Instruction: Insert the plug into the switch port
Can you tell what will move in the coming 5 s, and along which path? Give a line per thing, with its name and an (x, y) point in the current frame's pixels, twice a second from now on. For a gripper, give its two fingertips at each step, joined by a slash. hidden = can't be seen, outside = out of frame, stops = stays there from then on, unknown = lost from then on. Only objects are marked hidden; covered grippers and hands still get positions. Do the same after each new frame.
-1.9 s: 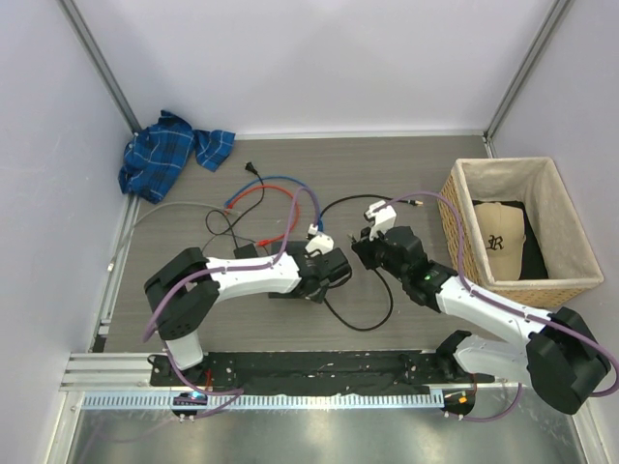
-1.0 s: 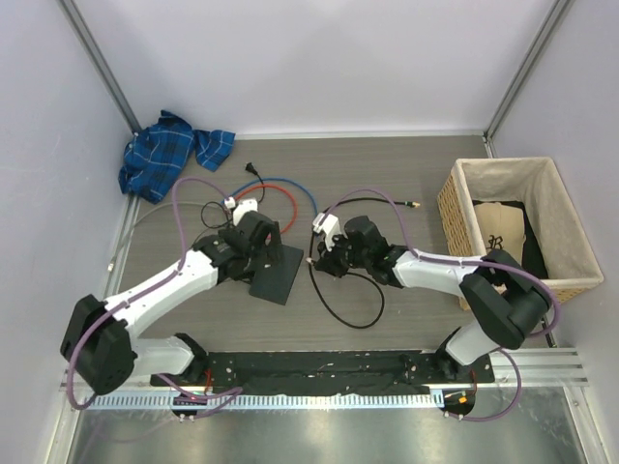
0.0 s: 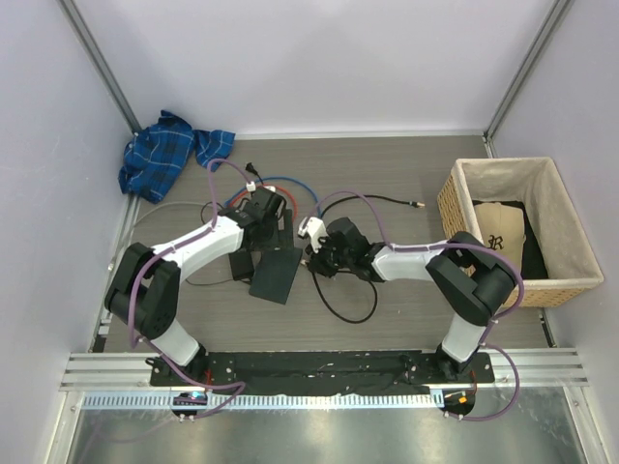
robot's left gripper: (257, 248)/(289, 246) (257, 249)/(288, 248) (264, 247)/(293, 247) (272, 249)/(299, 251) stops
robot's right gripper: (313, 265)/(314, 264) (330, 254)/(331, 253) (325, 258)/(326, 256) (318, 262)/(319, 261) (312, 278)/(313, 276) (323, 263)/(324, 261) (321, 263)/(322, 261) stops

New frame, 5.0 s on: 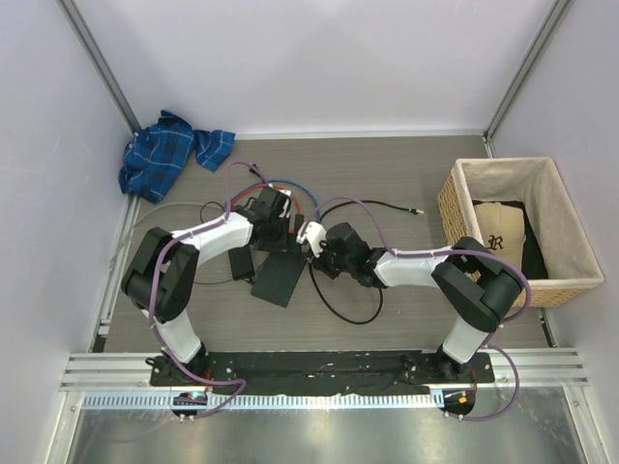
red ethernet cable: (269, 212) (269, 212) (269, 212) (269, 212) (269, 212) (269, 212) (268, 213) (268, 214) (268, 214) (268, 216) (294, 200)
grey ethernet cable: (180, 222) (180, 222) (180, 222) (180, 222) (180, 222) (180, 222) (180, 222) (180, 222) (180, 222) (180, 222) (193, 215)
robot's left gripper: (274, 250)/(301, 252) (274, 251)/(301, 253) (272, 252)/(300, 255) (272, 252)/(299, 255) (273, 252)/(300, 256) (273, 252)/(300, 256) (267, 254)/(296, 259) (254, 238)/(285, 241) (271, 223)/(293, 227) (278, 236)/(288, 239) (294, 210)/(294, 210)
robot's right gripper: (316, 264)/(317, 263) (315, 264)/(316, 262) (313, 264)/(314, 262) (314, 262)/(315, 260) (312, 262)/(313, 260) (310, 262)/(311, 260) (307, 266)/(309, 262) (311, 261)/(329, 239) (340, 243)/(366, 232) (343, 246)/(369, 236) (348, 241)/(375, 232)

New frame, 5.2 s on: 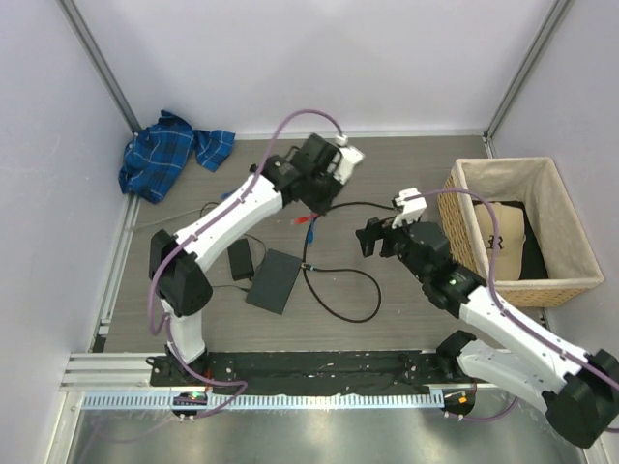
red ethernet cable: (309, 190) (345, 238) (359, 258) (358, 259) (355, 257) (353, 255) (350, 253) stops
grey ethernet cable: (201, 211) (230, 211) (242, 212) stops
robot's left gripper: (330, 209)/(330, 209) (359, 264)/(361, 269) (307, 240)/(328, 264) (237, 230)/(271, 237) (225, 237)/(260, 242) (225, 238)/(260, 242) (245, 249)/(277, 251) (252, 261)/(280, 262) (253, 261)/(279, 262) (250, 260)/(277, 261) (238, 254)/(270, 256)
robot's right gripper: (358, 231)/(387, 222) (387, 239)/(419, 235) (364, 250)/(390, 239) (328, 288)/(339, 269) (333, 295)/(337, 285) (333, 290)/(334, 286) (315, 278)/(317, 274) (312, 280)/(313, 277) (313, 285)/(314, 281) (307, 282)/(309, 279) (308, 282)/(310, 279)

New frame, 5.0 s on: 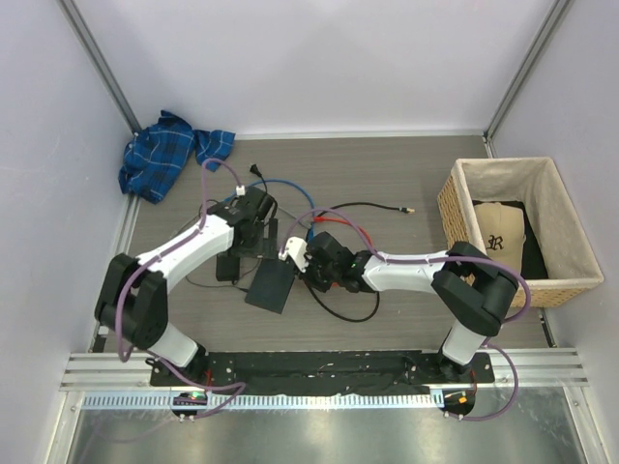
robot's left gripper: (236, 256)/(268, 258) (255, 256)/(285, 254) (255, 267)/(282, 264) (258, 267)/(283, 265) stops

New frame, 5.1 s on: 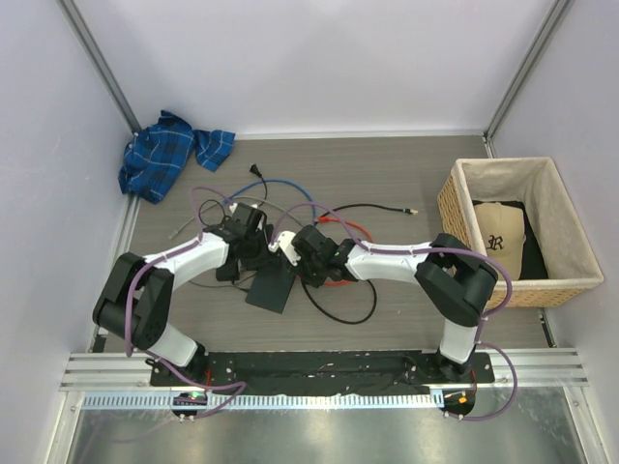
red ethernet cable: (345, 251) (346, 251) (346, 251) (346, 252) (343, 254) (343, 254) (344, 253) (345, 251) (346, 245) (345, 240) (340, 228)
blue ethernet cable: (277, 199) (278, 199) (278, 199) (277, 199) (277, 201) (277, 201) (278, 201) (283, 197) (289, 169) (299, 157) (275, 120)
grey ethernet cable: (242, 212) (242, 212) (242, 212) (242, 212) (242, 212) (242, 212) (242, 212) (241, 213) (239, 217) (237, 221) (236, 223)
robot's left gripper: (262, 268)/(282, 263) (262, 268)/(281, 263) (264, 269)/(282, 264) (259, 269)/(285, 263) (235, 248)/(268, 242) (201, 231)/(238, 227) (194, 233)/(231, 228) (190, 234)/(227, 227) stops
robot's right gripper: (305, 281)/(307, 278) (305, 281)/(306, 278) (303, 280)/(305, 277) (301, 282)/(305, 275) (311, 268)/(324, 250) (310, 212)/(324, 200) (308, 207)/(315, 201) (309, 202)/(310, 201) (313, 159)/(313, 159) (318, 145)/(319, 145) (317, 114)/(317, 114)

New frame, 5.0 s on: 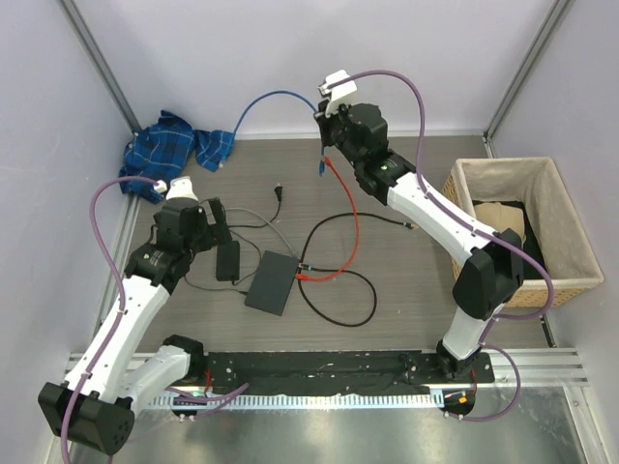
red ethernet cable: (340, 228) (333, 239) (334, 246) stops
blue ethernet cable: (276, 119) (249, 164) (257, 213) (280, 222) (299, 226) (303, 225) (306, 226) (309, 227) (314, 225) (326, 217) (335, 235)
robot's left gripper: (189, 235)/(225, 227) (190, 236)/(225, 227) (212, 234)/(244, 225) (218, 240)/(249, 230) (224, 243)/(254, 238) (239, 252)/(264, 249) (249, 258)/(268, 255) (258, 265)/(266, 264) (257, 240)/(260, 241) (280, 231)/(283, 233) (289, 235)/(292, 238)
robot's right gripper: (317, 114)/(317, 114) (280, 154)/(280, 154) (275, 204)/(275, 204) (314, 212)/(315, 212) (335, 218)/(335, 218) (341, 216)/(341, 216) (345, 217)/(346, 217) (348, 217)/(348, 217) (350, 230)/(356, 227) (331, 203)/(353, 188) (320, 226)/(332, 215)

